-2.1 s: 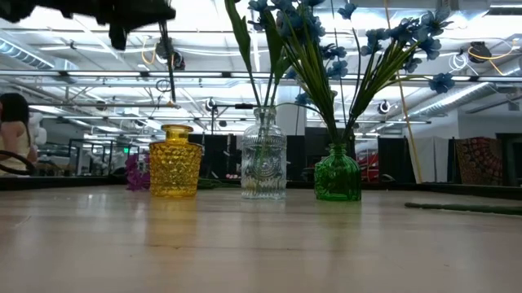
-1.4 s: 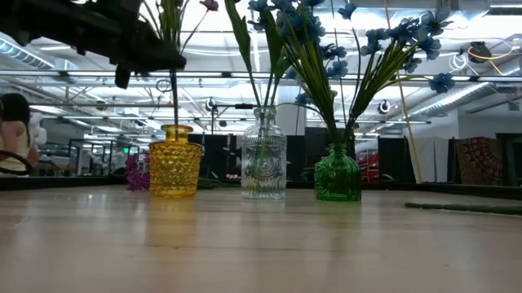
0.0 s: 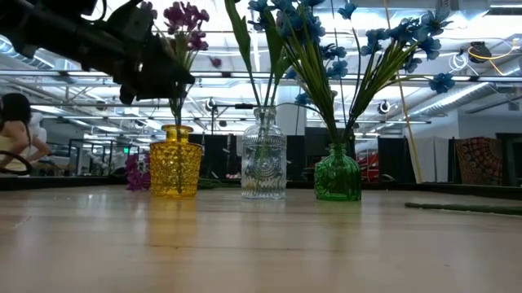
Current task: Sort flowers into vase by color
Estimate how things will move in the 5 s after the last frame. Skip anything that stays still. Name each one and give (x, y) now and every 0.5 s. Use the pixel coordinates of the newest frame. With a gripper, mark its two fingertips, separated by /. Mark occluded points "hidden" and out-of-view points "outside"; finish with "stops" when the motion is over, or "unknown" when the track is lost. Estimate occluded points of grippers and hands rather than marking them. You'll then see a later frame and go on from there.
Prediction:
purple flower bunch: (179, 75) (175, 75) (173, 77) (173, 78) (178, 79) (185, 81) (192, 83) stops
robot's left gripper: (187, 94)/(194, 81) (171, 84)/(176, 64) (152, 69)/(147, 38) (133, 65)/(126, 38) (135, 103)/(138, 102) (145, 133)/(151, 144) (148, 144)/(151, 158) (142, 152)/(141, 164) (127, 127)/(123, 128) (95, 114)/(82, 106) (75, 44)/(35, 8)

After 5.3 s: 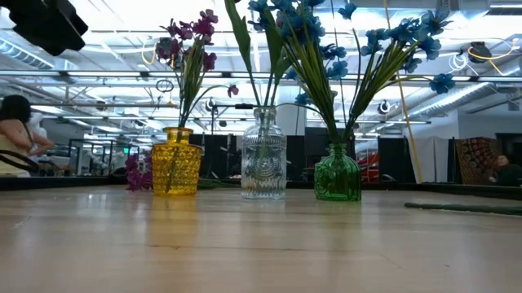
purple flower bunch: (465, 208) (464, 209) (463, 209) (436, 166) (392, 93) (348, 20) (356, 9) (359, 8) hidden hidden hidden
robot's left gripper: (77, 43)/(31, 6) outside outside outside outside (310, 5)/outside (308, 40)/(310, 18) (303, 45)/(303, 42) outside outside outside

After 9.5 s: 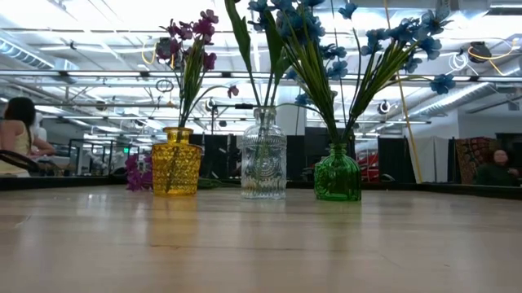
purple flower bunch: hidden (135, 20) (166, 32) (179, 45) (184, 52) (184, 56) (183, 60) (182, 62) stops
robot's left gripper: outside outside outside outside (194, 8)/(194, 7) (199, 24)/(200, 21) (183, 56)/(186, 51) (138, 54)/(129, 44) (127, 96)/(133, 96) (144, 108)/(151, 108) (151, 134)/(156, 131)

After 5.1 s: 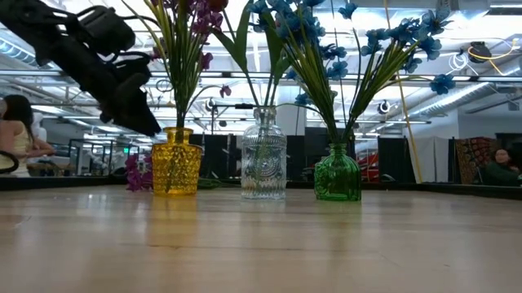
purple flower bunch: (170, 176) (170, 176) (170, 176) (168, 177) (151, 160) (143, 90) (147, 16) hidden hidden hidden hidden
robot's left gripper: (154, 135)/(159, 131) (165, 150)/(171, 147) (169, 173)/(175, 174) (164, 185)/(166, 186) (157, 165)/(157, 165) (149, 88)/(150, 88) outside outside outside outside outside

